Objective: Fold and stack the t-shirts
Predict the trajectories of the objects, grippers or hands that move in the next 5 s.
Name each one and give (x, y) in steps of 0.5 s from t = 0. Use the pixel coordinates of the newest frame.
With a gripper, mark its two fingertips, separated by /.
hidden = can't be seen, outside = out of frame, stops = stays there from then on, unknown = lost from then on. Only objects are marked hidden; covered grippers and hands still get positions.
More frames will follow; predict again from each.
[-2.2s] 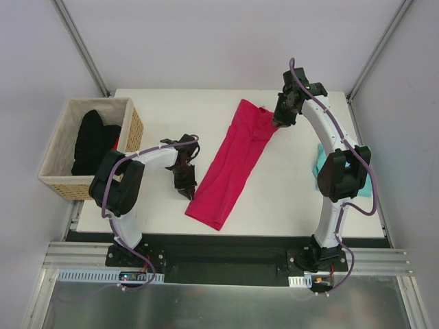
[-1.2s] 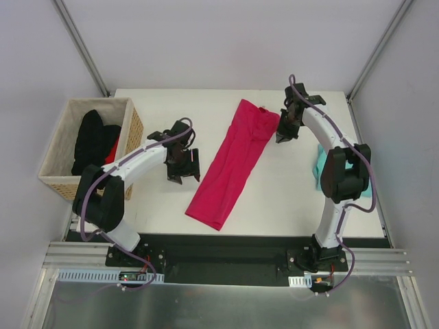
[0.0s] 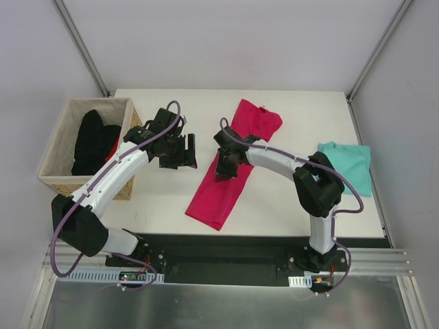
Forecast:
crimson t-shirt: (233, 164) (233, 164) (234, 165) (237, 166) (243, 167) (246, 166) stops
robot's left gripper: (178, 167)/(196, 166) (175, 165)/(193, 165) (174, 165)/(192, 165) (173, 165)/(192, 164) (173, 165)/(192, 164) (173, 165)/(192, 164) (172, 165)/(191, 164) (171, 165)/(190, 164) (169, 168)/(188, 167) (173, 174)/(192, 173) (180, 183)/(196, 182)
robot's right gripper: (216, 181)/(216, 181) (216, 185)/(216, 185) (225, 194)/(225, 194) (234, 197)/(234, 197) (244, 199)/(244, 199) (249, 197)/(249, 197) (239, 181)/(240, 181) (260, 149)/(264, 150) (273, 146)/(276, 147) (276, 169)/(280, 170) (268, 182)/(278, 184)

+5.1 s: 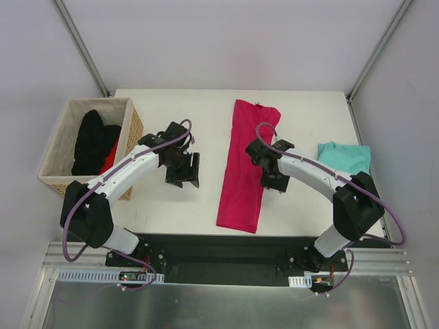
robot's left gripper: (183, 185)/(198, 185) (189, 196)/(203, 198) (191, 204)/(204, 206) (196, 205)/(210, 207) (201, 201)/(214, 203) (206, 203)/(216, 205) (208, 212)/(218, 214) (211, 216)/(222, 218) stops
robot's right gripper: (270, 188)/(281, 191) (263, 201)/(272, 204) (262, 219)/(271, 222) (259, 227)/(268, 230) (258, 224)/(268, 227) (255, 222)/(265, 225) (253, 221)/(262, 224) (254, 224)/(263, 227) (252, 226)/(261, 228) (252, 228)/(261, 230) (249, 228)/(258, 231)

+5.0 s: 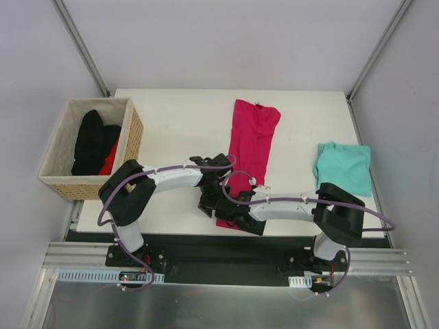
crimson t-shirt: (247, 164) (247, 164) (247, 164) (247, 164) (247, 163) (248, 160) (249, 155) (249, 149) (250, 147) stops
robot's left gripper: (213, 216)/(223, 218) (213, 217)/(223, 219) (216, 219)/(220, 220) (220, 222)/(221, 222) (220, 221)/(221, 221) (224, 212)/(225, 212) (221, 198)/(222, 199) (222, 172)/(223, 172) (223, 165)/(224, 165) (224, 153)/(224, 153) (222, 151)/(223, 151)
robot's right gripper: (249, 228)/(259, 231) (251, 228)/(253, 229) (252, 228)/(252, 228) (252, 228)/(252, 228) (254, 228)/(254, 228) (255, 219)/(255, 219) (254, 204)/(254, 204) (260, 188)/(260, 188) (262, 175)/(262, 175) (264, 163)/(264, 163) (266, 154)/(266, 154)

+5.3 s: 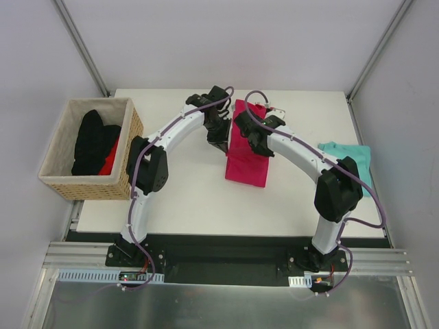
robot's left gripper: (225, 151)/(226, 151) (225, 149)/(226, 149) (227, 145)/(228, 145) (216, 141)/(217, 141) (215, 143)/(216, 143) (214, 146)/(215, 146) (214, 148)/(214, 148) (221, 155)/(222, 155) (221, 154)/(222, 154) (214, 143)/(214, 143) (210, 144)/(211, 144)
robot's right gripper: (268, 152)/(268, 152) (268, 153)/(268, 153) (271, 146)/(271, 146) (278, 146)/(278, 146) (274, 146)/(274, 146) (267, 140)/(267, 140) (270, 141)/(277, 142) (279, 134)/(287, 135) (267, 145)/(267, 145) (259, 144)/(259, 144) (257, 146)/(257, 146)

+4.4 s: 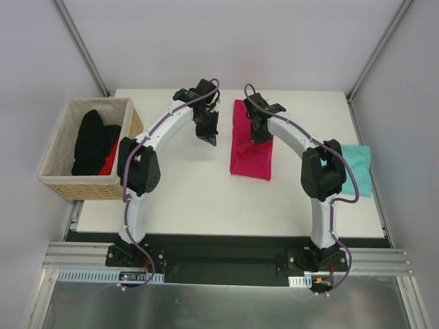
robot's left gripper: (215, 144)/(216, 144) (210, 144)/(211, 144) (208, 147)/(208, 147) stops
robot's right gripper: (260, 143)/(260, 143) (257, 146)/(257, 146) (252, 147)/(252, 147) (255, 132)/(255, 132) (254, 136)/(260, 137) (244, 144)/(250, 144) (243, 146)/(249, 146) (242, 143)/(249, 143) (241, 146)/(248, 146) (239, 140)/(247, 140) (237, 142)/(243, 142)

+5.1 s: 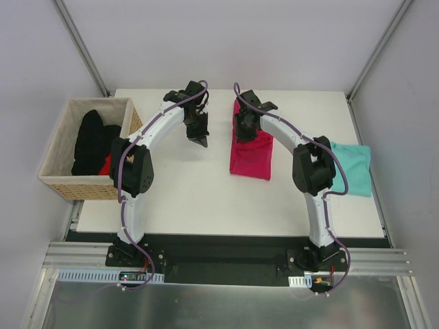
robot's right gripper: (237, 142)/(242, 142) (237, 143)/(242, 143) (239, 146)/(242, 146) (242, 146)/(242, 146) (240, 136)/(240, 136) (244, 135)/(244, 135) (243, 132)/(243, 132) (237, 133)/(238, 133) (241, 131)/(250, 130) (258, 130)/(258, 130) (257, 145)/(257, 145)

